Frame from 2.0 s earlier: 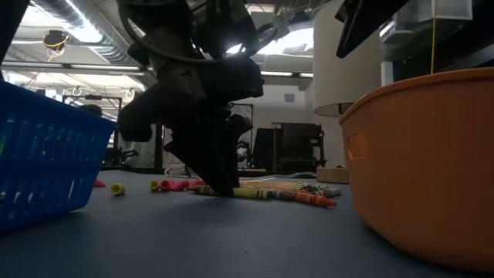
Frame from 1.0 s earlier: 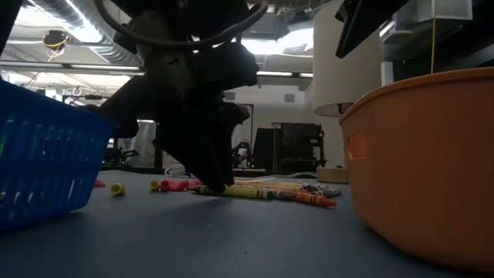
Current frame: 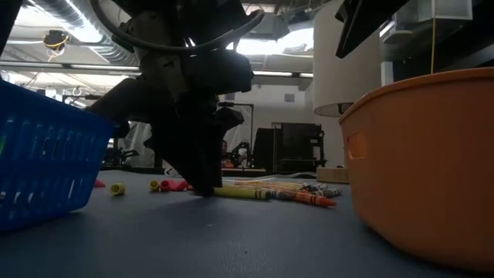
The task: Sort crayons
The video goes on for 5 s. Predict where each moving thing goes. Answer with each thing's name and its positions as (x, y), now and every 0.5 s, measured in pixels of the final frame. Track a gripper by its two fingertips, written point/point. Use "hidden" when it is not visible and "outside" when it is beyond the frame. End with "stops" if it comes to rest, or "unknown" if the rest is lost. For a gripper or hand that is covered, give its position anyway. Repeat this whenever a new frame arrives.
yellow-green crayon: (229, 192) (228, 192) hidden hidden hidden (357, 10) (357, 10) hidden hidden hidden hidden
robot's left gripper: (219, 192)/(210, 196) (213, 204)/(212, 204) (214, 187)/(213, 187) (289, 88)/(289, 87) outside outside outside outside outside outside outside
robot's right gripper: (348, 41)/(341, 49) (348, 41)/(341, 49) (358, 48)/(351, 54) (365, 60)/(358, 62) (351, 56)/(347, 57) (347, 54)/(343, 55) (344, 52)/(340, 54) (344, 52)/(340, 54) (344, 52)/(340, 54) (342, 58)/(338, 61) (336, 100)/(330, 104)

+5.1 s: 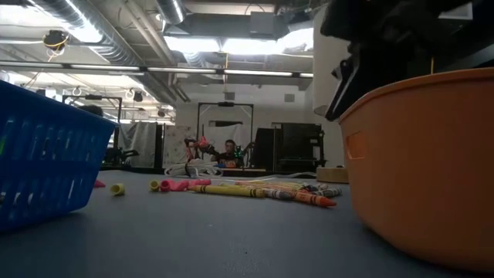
yellow crayon: (227, 190) (227, 190) (227, 190) (227, 190) (227, 190) (227, 190) (211, 192) (190, 193) (179, 193) stops
red-orange crayon: (303, 197) (303, 197) (303, 197) (303, 197) (303, 197) (304, 198) (275, 199) (263, 199) stops
dark gray crayon: (272, 193) (272, 193) (272, 193) (272, 193) (272, 193) (272, 193) (238, 193) (226, 193) stops
pale crayon: (327, 192) (327, 192) (327, 192) (327, 192) (327, 192) (329, 193) (282, 120) (205, 31) (158, 14) hidden hidden
robot's left gripper: outside outside (123, 53)/(115, 46) (119, 58)/(109, 49) (120, 57)/(110, 48) (121, 52)/(112, 43) (122, 51)/(112, 42) (153, 64)/(147, 58) (182, 50)/(179, 45) (180, 53)/(176, 49) (179, 54)/(176, 50)
robot's right gripper: (336, 108)/(329, 112) (345, 143)/(337, 143) (340, 169)/(328, 165) (346, 194)/(333, 188) (351, 197)/(339, 192) (346, 194)/(346, 194) (298, 126)/(296, 126) outside outside outside outside/(42, 5)

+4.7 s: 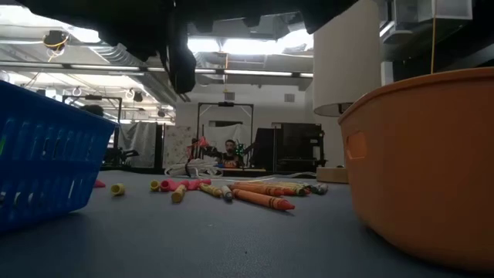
yellow crayon: (179, 193) (179, 193) (179, 193) (179, 193) (179, 193) (178, 193) (179, 191) (188, 185) (196, 179) (209, 168) (241, 133)
pink eraser cap: (173, 185) (173, 185) (173, 185) (173, 185) (173, 185) hidden hidden hidden hidden (146, 186) (146, 186)
robot's left gripper: (180, 54)/(176, 50) (180, 53)/(177, 48) (186, 32)/(179, 23) (208, 76)/(193, 67) (211, 143)/(193, 140) (189, 195)/(167, 196) (187, 204)/(166, 207) (179, 206)/(173, 207) (186, 201)/(185, 201) (219, 168)/(218, 168) (262, 122)/(261, 122)
robot's right gripper: outside outside/(86, 14) outside/(237, 8) (327, 42)/(322, 49) (359, 86)/(353, 88) (356, 108)/(352, 109) (326, 94)/(324, 97) (296, 75)/(296, 81) (285, 65)/(285, 72) (258, 35)/(260, 47) (280, 48)/(281, 60)

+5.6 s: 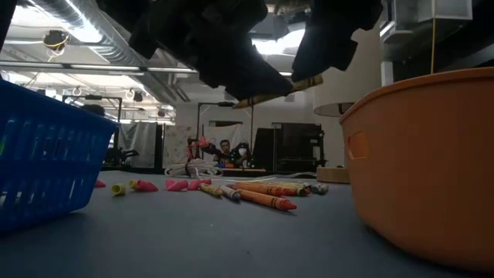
robot's left gripper: (290, 90)/(289, 89) (293, 87)/(293, 87) (298, 79)/(298, 78) (299, 81)/(299, 81) (299, 83)/(299, 82) (297, 92)/(294, 83) (289, 104)/(286, 96) (288, 105)/(285, 98) (288, 105)/(285, 98) (284, 112)/(279, 105) (301, 57)/(292, 46)
robot's right gripper: (297, 61)/(297, 72) (312, 73)/(311, 82) (316, 73)/(315, 83) (313, 73)/(312, 81) (317, 79)/(316, 82) (365, 106)/(363, 108) (420, 79)/(420, 80) outside outside outside outside

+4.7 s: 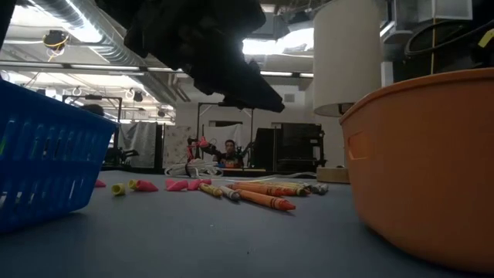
red-orange crayon: (266, 199) (266, 199) (260, 199) (258, 199) (256, 199) (253, 199) (235, 187) (193, 160) (151, 132) (97, 98) hidden
dark gray crayon: (229, 193) (229, 193) (226, 193) (225, 193) (221, 193) (214, 194) (209, 194) (207, 193) stops
robot's left gripper: (284, 107)/(278, 100) (320, 49)/(312, 38) (294, 188)/(284, 189) (278, 197)/(267, 199) (291, 180)/(282, 181) (256, 201)/(243, 204) (248, 204)/(248, 205) (261, 191)/(260, 192) (207, 127)/(205, 126) (98, 92)/(97, 92) outside
robot's right gripper: outside outside outside outside outside outside outside outside (458, 30)/(458, 38) (440, 23)/(439, 32) (398, 61)/(400, 66)

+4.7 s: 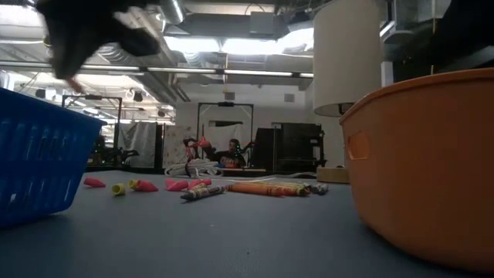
gray crayon: (317, 188) (317, 188) (317, 188) (317, 188) (317, 188) (317, 188) (317, 188) (318, 189) (319, 190) (322, 190) (328, 191)
robot's left gripper: (62, 79)/(61, 78) outside outside (0, 144)/outside outside outside (1, 103)/outside (11, 103)/outside (14, 102)/(2, 100) stops
robot's right gripper: (433, 44)/(433, 51) (356, 58)/(358, 64) (302, 81)/(304, 84) (296, 93)/(297, 95) (299, 105)/(299, 107) (315, 144)/(307, 142) (332, 182)/(321, 178) (347, 186)/(334, 183) (340, 183)/(324, 179) (338, 186)/(320, 181) (351, 192)/(333, 188)

